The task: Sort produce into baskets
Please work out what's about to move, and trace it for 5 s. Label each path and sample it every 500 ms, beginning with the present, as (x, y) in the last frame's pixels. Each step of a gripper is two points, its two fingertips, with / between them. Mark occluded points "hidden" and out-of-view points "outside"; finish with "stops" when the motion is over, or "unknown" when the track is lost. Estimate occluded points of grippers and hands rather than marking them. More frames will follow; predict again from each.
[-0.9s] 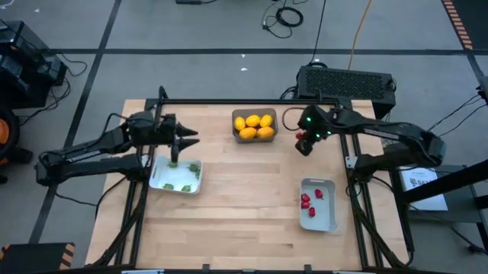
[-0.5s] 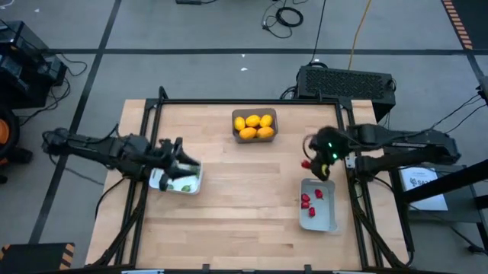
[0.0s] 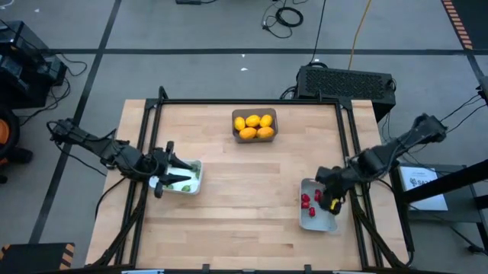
small red fruit: (319, 198) hidden (324, 208) stops
robot's left gripper: (193, 169)/(191, 178) (184, 158)/(183, 167) (181, 148)/(182, 156) (184, 149)/(183, 158) (192, 157)/(192, 164) stops
robot's right gripper: (322, 201)/(322, 199) (323, 202)/(325, 195) (314, 175)/(317, 166) (308, 167)/(308, 157) (310, 166)/(309, 156) (308, 168)/(306, 158) stops

